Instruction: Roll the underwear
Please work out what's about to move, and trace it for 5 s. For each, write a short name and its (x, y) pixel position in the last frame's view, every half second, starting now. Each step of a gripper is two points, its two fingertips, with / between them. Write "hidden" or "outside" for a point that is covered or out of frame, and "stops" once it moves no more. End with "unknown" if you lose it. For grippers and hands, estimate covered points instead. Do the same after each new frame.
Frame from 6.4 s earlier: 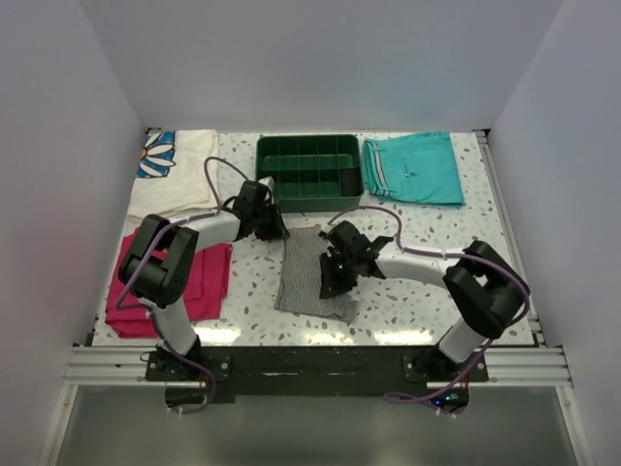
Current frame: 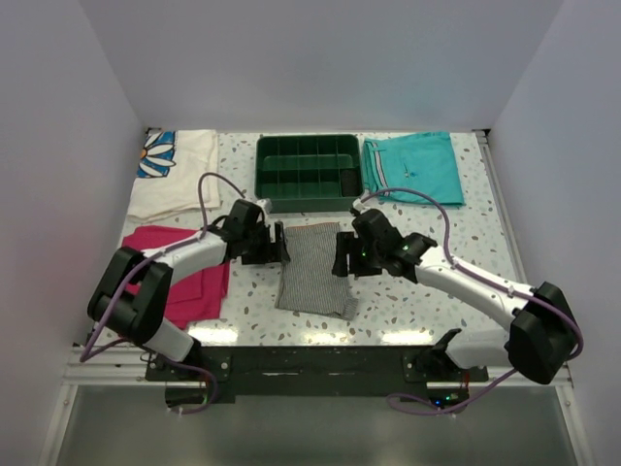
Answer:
robot's left gripper: (266, 261)/(289, 259) (279, 241)/(295, 239) (282, 237)/(295, 235) (284, 233)/(292, 232) stops
robot's right gripper: (333, 271)/(353, 270) (328, 282)/(344, 279) (318, 290)/(334, 286) (313, 292)/(329, 287) (298, 292)/(314, 286) (281, 299)/(297, 292) (273, 304)/(289, 296) (271, 305)/(284, 298) (271, 302)/(282, 296) (277, 301)/(282, 298) (280, 300)/(280, 300)

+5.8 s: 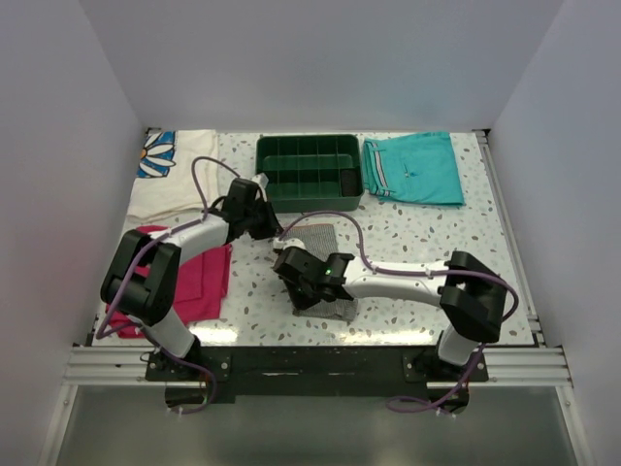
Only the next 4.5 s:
grey striped underwear: (319, 271) (322, 273) (327, 273) (332, 273) (334, 272) (338, 272) stops
robot's left gripper: (282, 233)/(284, 233) (292, 230)/(293, 230) (302, 226)/(304, 226) (322, 224)/(323, 223) (332, 227)/(333, 227) (340, 227)/(341, 227) (345, 226)/(347, 226) stops
robot's right gripper: (296, 302)/(296, 302) (307, 297)/(307, 297) (318, 301)/(318, 301) (335, 301)/(335, 301) (340, 306)/(340, 306) (346, 303)/(347, 303) (359, 283)/(369, 285) (386, 263)/(392, 266) (366, 234)/(371, 236) (368, 233)/(372, 235)

